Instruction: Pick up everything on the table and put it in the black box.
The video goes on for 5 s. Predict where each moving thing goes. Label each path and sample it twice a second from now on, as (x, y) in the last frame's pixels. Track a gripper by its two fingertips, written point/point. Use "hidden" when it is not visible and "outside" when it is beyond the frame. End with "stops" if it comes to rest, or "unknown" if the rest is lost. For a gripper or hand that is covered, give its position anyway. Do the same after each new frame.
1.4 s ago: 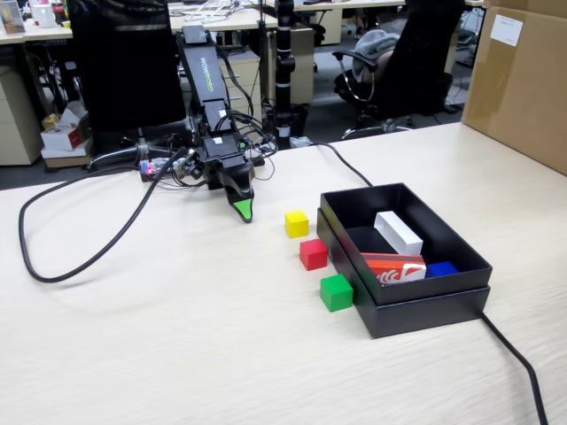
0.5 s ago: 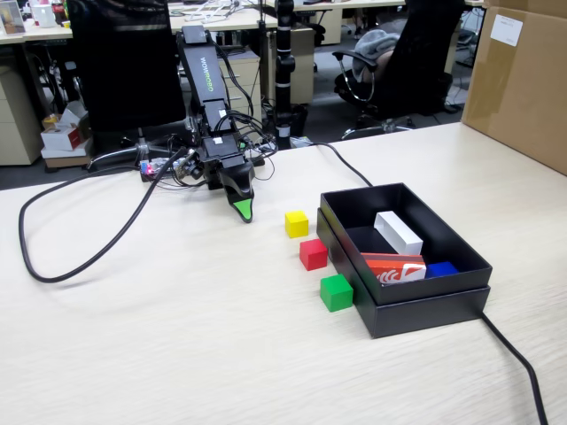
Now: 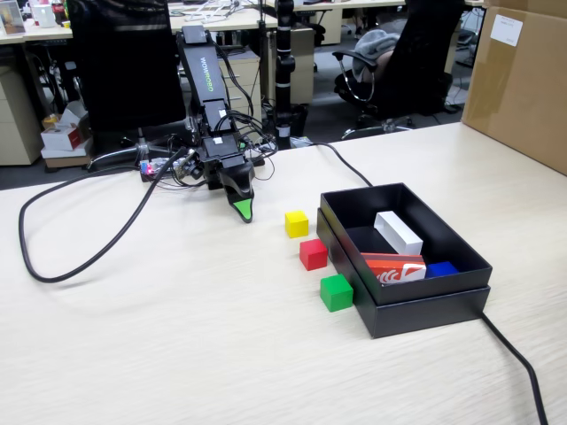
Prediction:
yellow cube: (297, 224) (297, 224) (297, 224) (297, 224) (297, 224) (297, 224) (297, 224) (298, 225) (298, 208) (313, 160) (347, 201)
black robot gripper: (248, 220)/(249, 198) (248, 220)/(250, 199) (249, 220)/(250, 200) (247, 203)/(251, 196) (263, 184)/(274, 182) (279, 193)/(296, 197) (285, 210)/(306, 221) (291, 220)/(313, 235) (292, 209)/(307, 219) (306, 160)/(325, 170) (340, 200)/(361, 212)

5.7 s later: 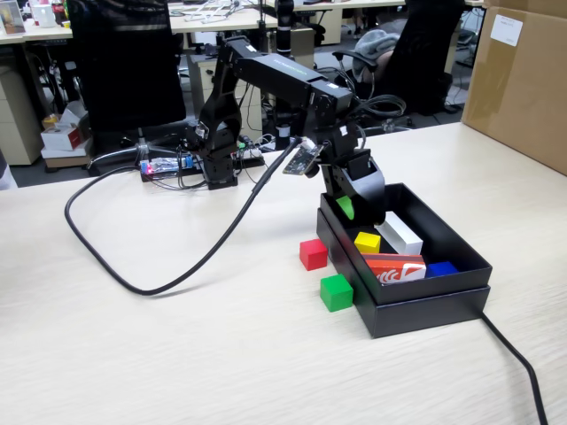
red cube: (314, 254) (314, 254) (314, 254) (314, 254) (314, 255) (321, 230) (359, 152) (354, 194) (349, 236) (347, 240) (347, 240)
black robot gripper: (351, 218)/(379, 223) (334, 166)/(356, 146) (284, 218)/(302, 224) (297, 246)/(318, 256) (305, 251)/(327, 262) (314, 230)/(328, 238) (350, 152)/(370, 156) (349, 183)/(371, 189) (349, 214)/(372, 221) (315, 187)/(327, 175) (324, 251)/(343, 253)

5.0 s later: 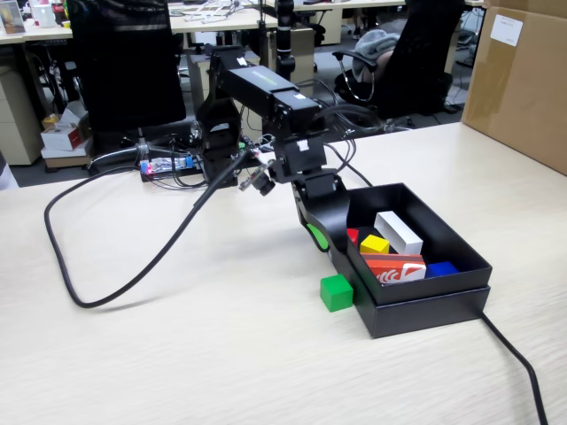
green cube: (337, 293) (337, 293) (337, 293) (346, 240) (355, 186) (362, 154) (360, 209) (373, 228) stops
black robot gripper: (324, 251)/(343, 253) (325, 268)/(345, 274) (326, 286)/(346, 296) (336, 237)/(357, 244) (346, 189)/(368, 192) (353, 160)/(376, 162) (353, 210)/(372, 220) (358, 207)/(387, 210) (351, 158)/(377, 135) (276, 194)/(287, 176) (240, 221)/(245, 209)

